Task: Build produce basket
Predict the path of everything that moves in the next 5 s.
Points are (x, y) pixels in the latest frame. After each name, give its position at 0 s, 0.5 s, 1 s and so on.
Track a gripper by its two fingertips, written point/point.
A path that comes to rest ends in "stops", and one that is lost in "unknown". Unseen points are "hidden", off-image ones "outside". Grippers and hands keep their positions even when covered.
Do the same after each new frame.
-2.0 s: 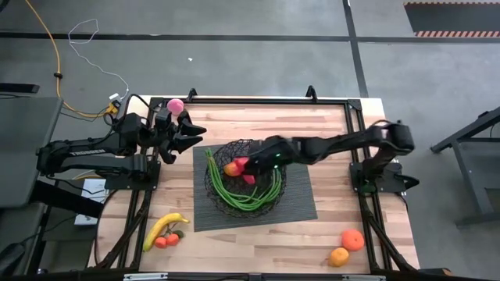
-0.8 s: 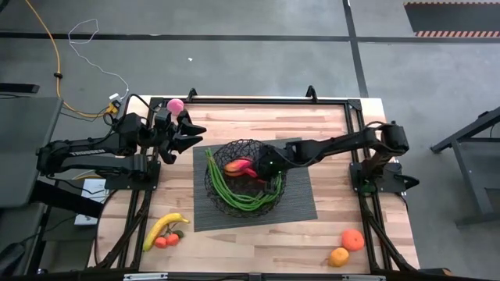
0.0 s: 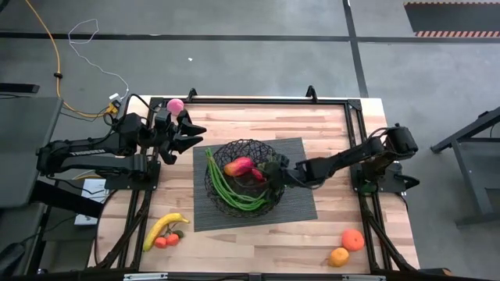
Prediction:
red chili pepper: (255, 173) (254, 176) (259, 178) (253, 184) stops
robot's left gripper: (206, 130)/(203, 138) (206, 130)/(203, 137) (206, 130)/(203, 138) (206, 130)/(203, 138) (206, 130)/(203, 138) (206, 127)/(204, 135) (207, 127)/(205, 138) (213, 127)/(209, 144) (191, 177)/(189, 192) (169, 205)/(169, 223) (165, 210)/(170, 227)
robot's right gripper: (260, 179)/(260, 177) (256, 182)/(257, 180) (263, 185)/(264, 182) (259, 180)/(261, 168) (282, 154)/(287, 144) (290, 148)/(292, 139) stops

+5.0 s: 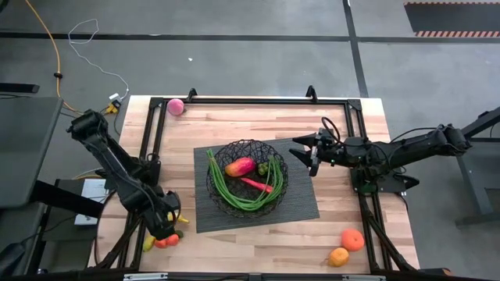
yellow banana: (162, 227) (162, 227) (161, 227) (160, 227) (160, 224) (165, 208) (188, 160) (213, 145) (227, 153) (234, 157) (241, 161)
robot's left gripper: (165, 210)/(170, 227) (163, 209)/(169, 225) (165, 214)/(168, 222) (166, 215)/(167, 222) (167, 215)/(168, 221) (173, 203)/(173, 209) (197, 134)/(196, 142) (219, 127)/(218, 134) (227, 130)/(226, 136) (232, 127)/(232, 133) (247, 148)/(248, 155)

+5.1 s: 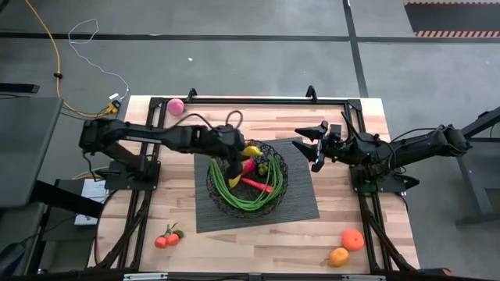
yellow banana: (242, 162) (234, 163) stops
robot's left gripper: (248, 151)/(249, 157) (239, 155)/(241, 161) (234, 153)/(236, 159) (233, 154)/(236, 161) (233, 153)/(237, 163) (234, 134)/(239, 146) (212, 120)/(215, 131) (199, 123)/(199, 133) stops

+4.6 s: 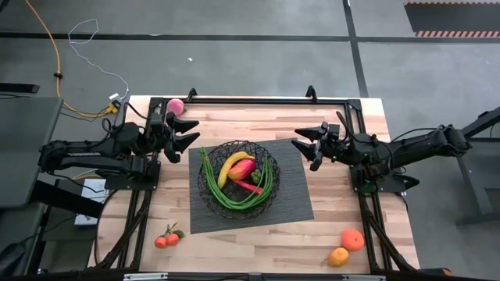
round red-orange fruit: (352, 240) (352, 240) (352, 240) (352, 240) (352, 240) (353, 240) (356, 241) (355, 240) (342, 231) (291, 189) (273, 135)
robot's right gripper: (291, 140)/(294, 131) (289, 147)/(294, 132) (289, 165)/(290, 158) (325, 216)/(338, 207) (345, 240)/(362, 230) (343, 243)/(360, 234) (345, 244)/(363, 234) (349, 244)/(363, 236) (340, 236)/(352, 227) (284, 188)/(286, 182) (277, 129)/(277, 119)

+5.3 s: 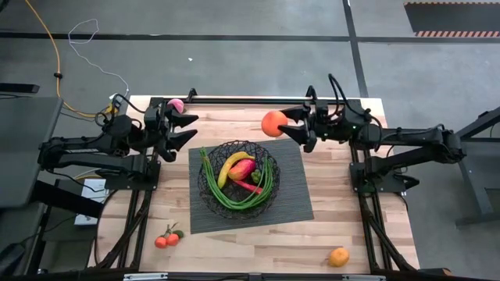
round red-orange fruit: (274, 123) (272, 129) (258, 158) (244, 186) (242, 192) stops
robot's right gripper: (278, 125)/(278, 113) (275, 129)/(275, 119) (243, 172)/(244, 162) (237, 193)/(239, 183) (239, 195)/(242, 184) (239, 195)/(241, 182) (243, 186)/(243, 170) (263, 168)/(264, 153) (278, 144)/(276, 130) stops

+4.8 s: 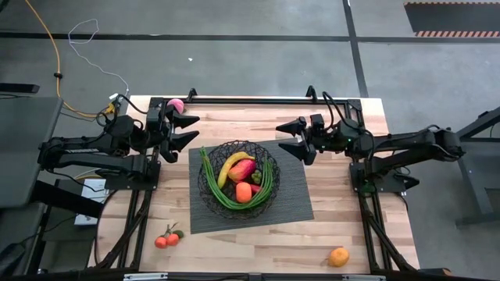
yellow-orange pear: (338, 257) (338, 257) (338, 257) (338, 257) (338, 257) (339, 257) (339, 259) (340, 259) (341, 260) (341, 261) (298, 213)
robot's right gripper: (278, 143)/(276, 129) (278, 143)/(276, 129) (278, 146)/(274, 139) (306, 222)/(316, 219) (334, 255)/(352, 252) (331, 260)/(350, 256) (329, 259)/(347, 254) (332, 260)/(351, 256) (335, 260)/(349, 257) (336, 261)/(347, 258) (298, 220)/(302, 217)

